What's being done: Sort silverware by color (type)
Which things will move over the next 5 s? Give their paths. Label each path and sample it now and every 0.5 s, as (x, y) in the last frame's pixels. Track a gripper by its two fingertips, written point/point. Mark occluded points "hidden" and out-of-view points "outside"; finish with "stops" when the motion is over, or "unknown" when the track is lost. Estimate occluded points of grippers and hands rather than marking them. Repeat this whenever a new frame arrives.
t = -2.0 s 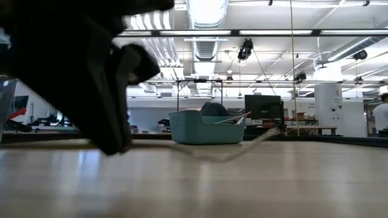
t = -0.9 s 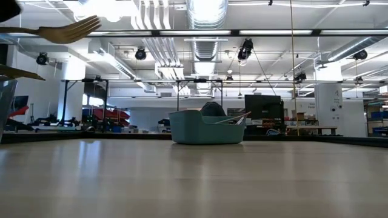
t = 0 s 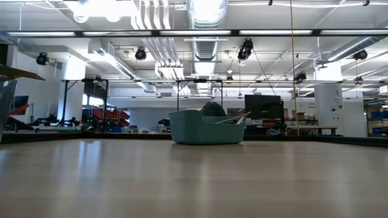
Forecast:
robot's right gripper: outside outside (242, 34)/(238, 36) (237, 37)/(236, 42) (247, 19)/(247, 26) (256, 74)/(257, 79) (240, 87)/(241, 92) (260, 79)/(261, 84) (272, 74)/(272, 78) (267, 75)/(266, 79) (269, 82)/(269, 86)

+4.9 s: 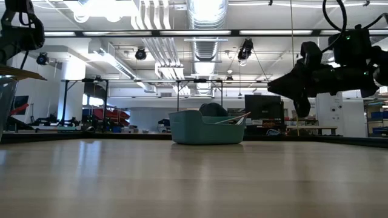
robot's left gripper: outside outside outside outside outside outside outside (67, 6)/outside (36, 47)/(29, 38) (76, 59)/(72, 53) (99, 65)/(99, 61)
robot's right gripper: (268, 87)/(268, 90) (279, 88)/(280, 91) (290, 91)/(292, 92) (301, 110)/(304, 110) (293, 93)/(295, 94) (306, 102)/(308, 103) (308, 87)/(311, 88) (308, 91)/(310, 92) stops

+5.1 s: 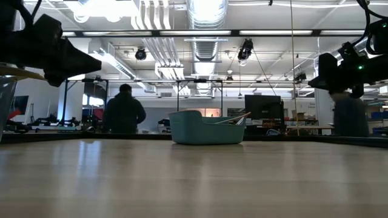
robot's left gripper: (100, 67)/(101, 63) (99, 67)/(101, 65) (99, 79)/(102, 80) (100, 74)/(102, 74) (99, 46)/(102, 44) (93, 36)/(95, 34) (96, 66)/(99, 66) stops

